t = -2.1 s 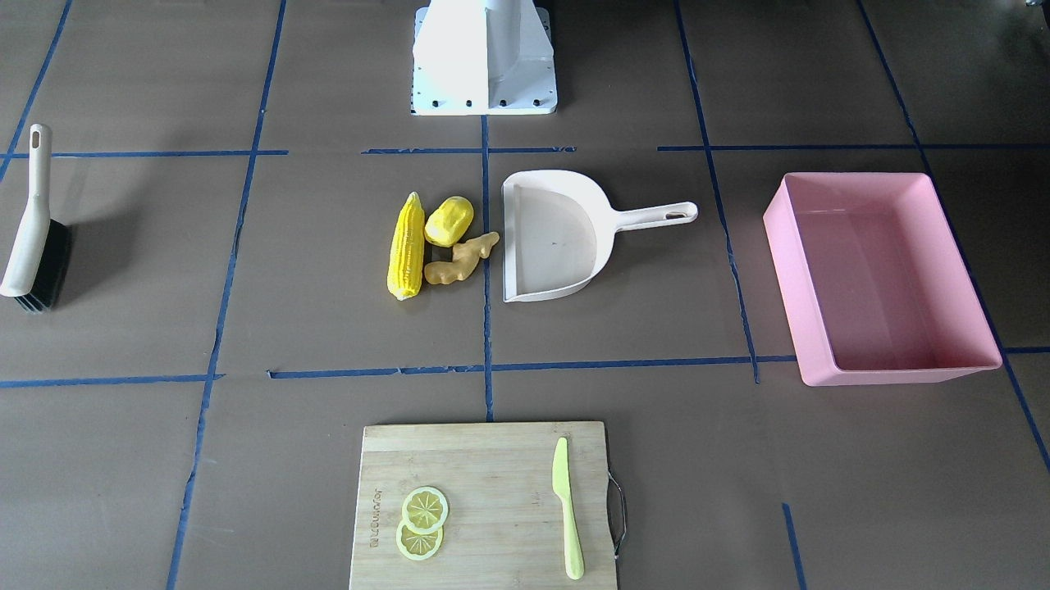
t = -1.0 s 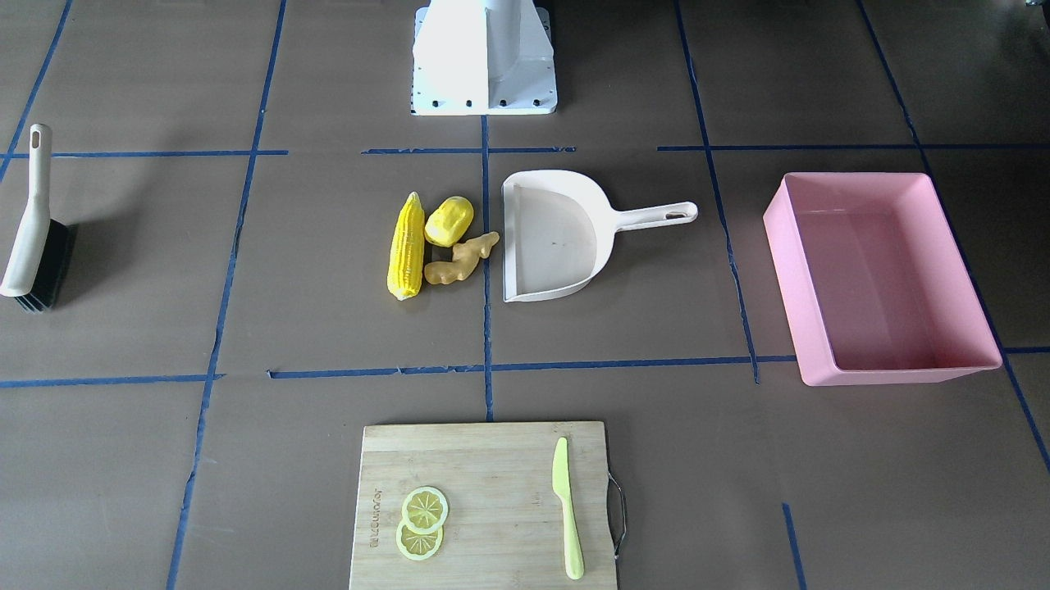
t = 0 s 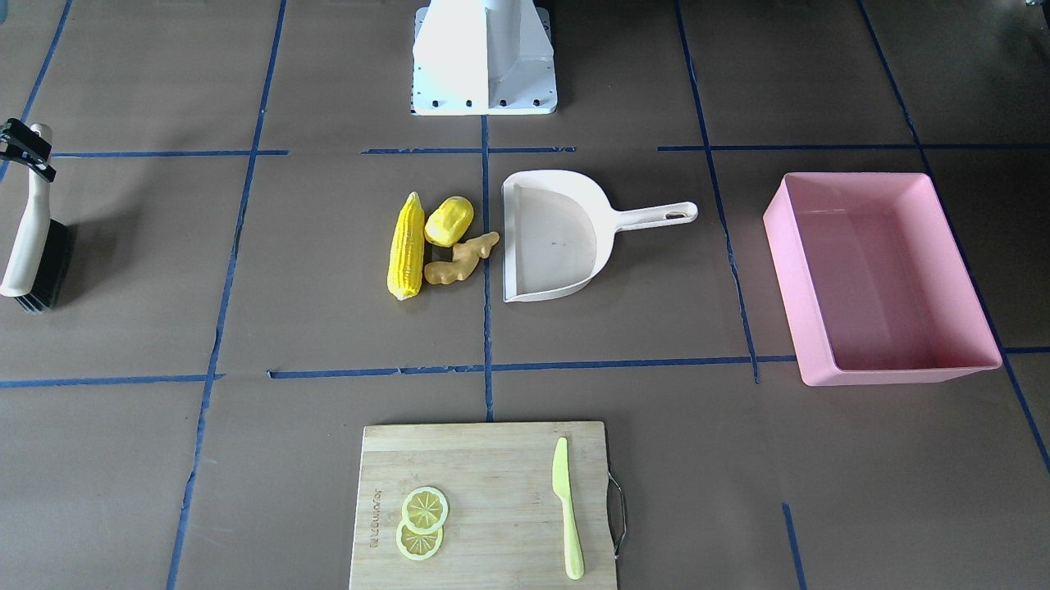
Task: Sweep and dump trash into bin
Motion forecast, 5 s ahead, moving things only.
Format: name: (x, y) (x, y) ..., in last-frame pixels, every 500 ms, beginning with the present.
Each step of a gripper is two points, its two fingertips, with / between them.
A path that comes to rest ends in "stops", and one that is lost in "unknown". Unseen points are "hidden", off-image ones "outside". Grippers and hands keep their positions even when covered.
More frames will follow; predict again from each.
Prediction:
robot's left gripper: outside/(1048, 175) outside/(1048, 175) outside/(1048, 175) outside/(1048, 175) outside outside outside/(1038, 209) (960, 268)/(898, 223) (759, 261)/(716, 207) (687, 245)/(662, 186) (659, 239)/(647, 183)
robot's right gripper: (57, 176)/outside (79, 183)/(24, 187) (75, 187)/(42, 189) (69, 188)/(53, 189) (70, 189)/(54, 190) stops

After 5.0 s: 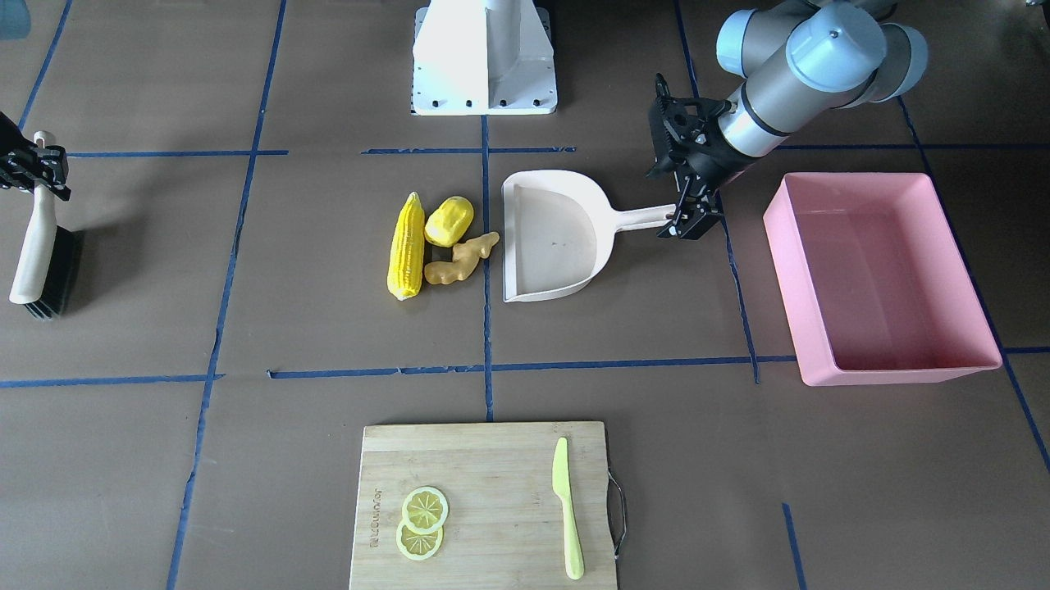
white hand brush with black bristles: (43, 246) (43, 246) (43, 246) (43, 246) (43, 246) (43, 246) (43, 246) (43, 246) (47, 247) (56, 249) (117, 243)
robot's left gripper: (658, 239)/(646, 183) (645, 242)/(635, 190) (641, 244)/(632, 193) (638, 245)/(630, 195) (632, 239)/(626, 197) (627, 229)/(624, 211) (638, 235)/(634, 218) (639, 237)/(636, 220) (625, 238)/(622, 220) (616, 237)/(613, 219) (616, 238)/(612, 220)
robot's right gripper: (75, 195)/(59, 196) (76, 195)/(60, 197) (76, 196)/(61, 197) (76, 196)/(61, 197) (76, 195)/(61, 197) (76, 195)/(60, 197) (75, 195)/(60, 197) (75, 195)/(60, 196) (76, 195)/(60, 196) (84, 198)/(69, 199) (138, 194)/(122, 196)

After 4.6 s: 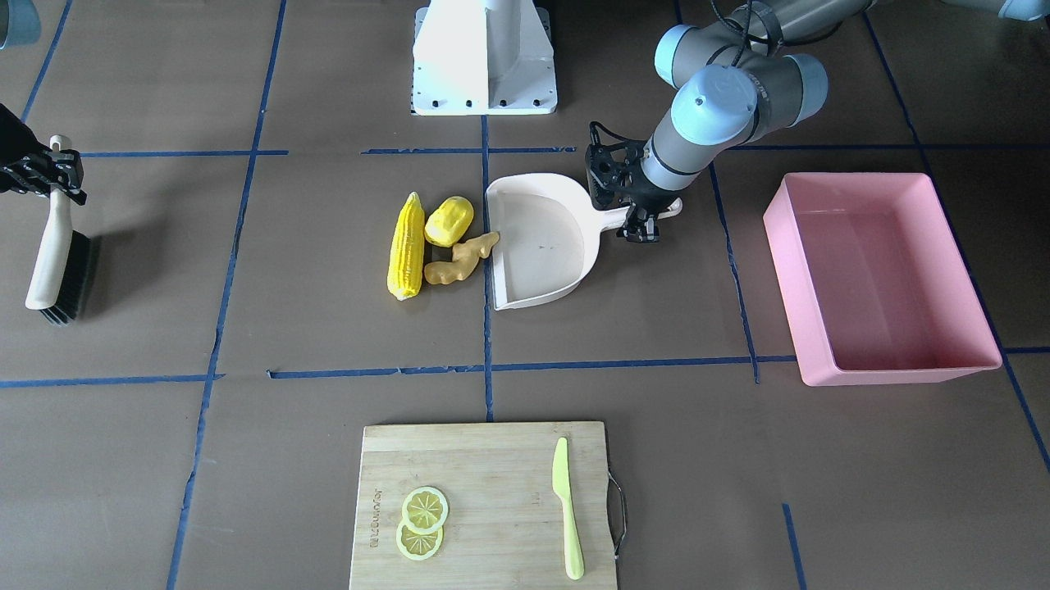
white hand brush with black bristles: (57, 249) (132, 242) (214, 236) (297, 231) (374, 226) (395, 225) (415, 225) (434, 225) (454, 224) (473, 222) (492, 220)
yellow corn cob: (405, 247) (405, 247) (405, 247) (405, 247) (407, 248) (428, 249) (447, 248) (466, 248) (485, 247) (503, 246) (522, 245)
yellow potato-like lump: (450, 221) (450, 221) (450, 221) (450, 221) (451, 221) (462, 218) (476, 213) (490, 209) (506, 207) (526, 208) (545, 209)
ginger root: (461, 261) (461, 261) (461, 261) (461, 261) (463, 260) (480, 259) (495, 258) (509, 256) (525, 256) (543, 257) (562, 257)
robot's right gripper: (89, 199)/(74, 200) (155, 192)/(140, 193) (264, 189)/(249, 190) (345, 189)/(331, 191) (401, 184)/(387, 185) (419, 183)/(405, 185) (438, 185)/(424, 187) (456, 187)/(442, 188) (476, 187)/(462, 189) (497, 181)/(482, 183) (512, 180)/(498, 182)

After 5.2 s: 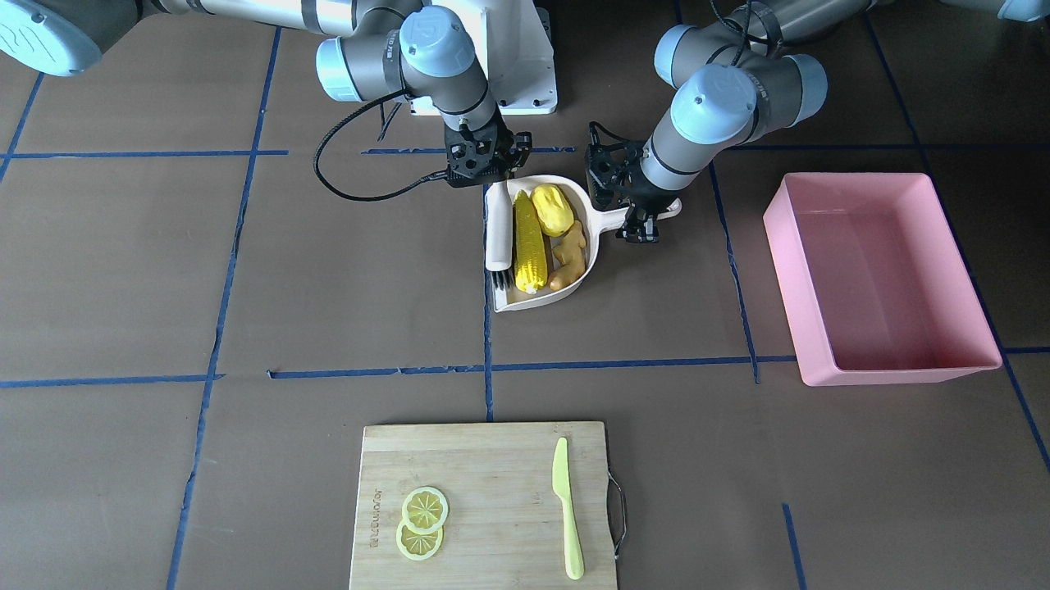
white hand brush with black bristles: (499, 220) (508, 218) (491, 219) (472, 219) (453, 219) (437, 218) (427, 218) stops
white dustpan: (551, 238) (551, 239) (551, 239) (550, 238) (549, 237) (547, 234) (546, 234) (544, 239) (573, 242) (652, 247) (756, 255)
yellow corn cob: (528, 244) (536, 246) (533, 246) (529, 246) (526, 245) (523, 242) (523, 243) (525, 247) (558, 250) (639, 255) (743, 262)
yellow potato-like lump: (551, 210) (560, 208) (559, 209) (556, 211) (554, 210) (552, 208) (551, 207) (551, 209) (580, 210) (655, 212) (755, 217)
ginger root: (568, 257) (569, 259) (568, 258) (567, 256) (565, 255) (563, 253) (563, 254) (567, 257) (601, 260) (683, 265) (789, 275)
robot's left gripper: (615, 238)/(612, 220) (615, 238)/(612, 220) (615, 238)/(612, 220) (615, 238)/(611, 220) (614, 237)/(611, 219) (611, 235)/(608, 217) (609, 236)/(606, 218) (605, 238)/(600, 220) (643, 238)/(635, 219) (734, 232)/(724, 212) (867, 227)/(855, 206)
robot's right gripper: (518, 179)/(503, 182) (528, 180)/(513, 182) (523, 179)/(508, 181) (498, 175)/(484, 177) (464, 185)/(449, 185) (438, 182)/(423, 183) (440, 169)/(425, 170) stops

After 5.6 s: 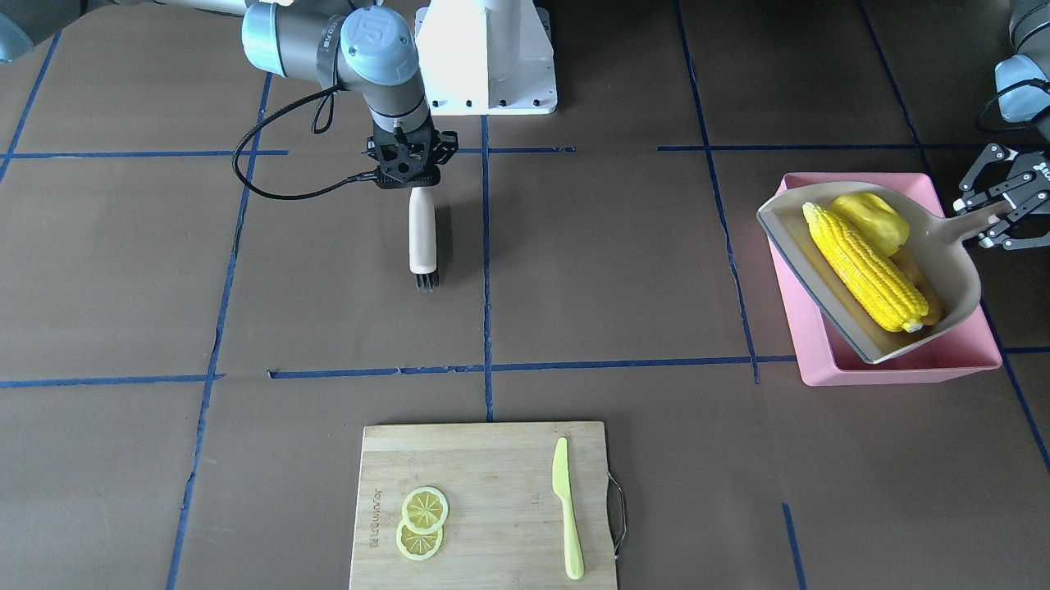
white dustpan: (878, 264) (938, 282) (981, 285) (983, 277) (987, 270) (1020, 261) (1029, 258) (1011, 260) (980, 264) (915, 267) (810, 265)
yellow corn cob: (865, 270) (926, 287) (955, 288) (883, 289) (817, 290) (818, 294) (819, 295) (819, 295) (819, 295) hidden hidden
yellow potato-like lump: (871, 223) (933, 242) (974, 252) (966, 245) (948, 237) (844, 233) (811, 230) (810, 229) (810, 229) hidden hidden
ginger root: (912, 285) (978, 300) (1021, 304) (1008, 290) (987, 274) (888, 247) (851, 241) (847, 243) (847, 243) hidden hidden
robot's left gripper: (952, 252)/(938, 232) (1029, 265)/(1013, 245) outside outside outside outside outside outside outside (1025, 244)/(1009, 224) (878, 254)/(867, 233)

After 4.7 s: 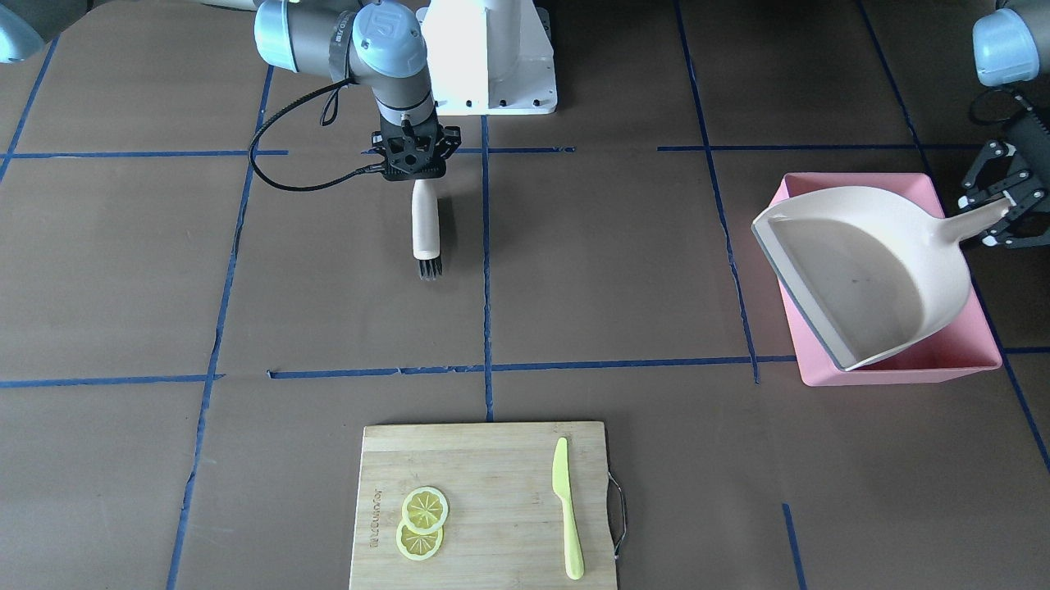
white dustpan: (874, 269) (767, 257) (678, 242) (590, 226) (575, 226) (565, 228) (554, 229) stops
robot's left gripper: (960, 249)/(946, 228) (806, 251)/(797, 230) (703, 243)/(700, 224) (656, 232)/(653, 213) (629, 228)/(626, 210) (616, 231)/(613, 213) (612, 238)/(608, 211) (609, 242)/(601, 192) (632, 246)/(620, 194) (723, 279)/(695, 226) (857, 317)/(810, 267)

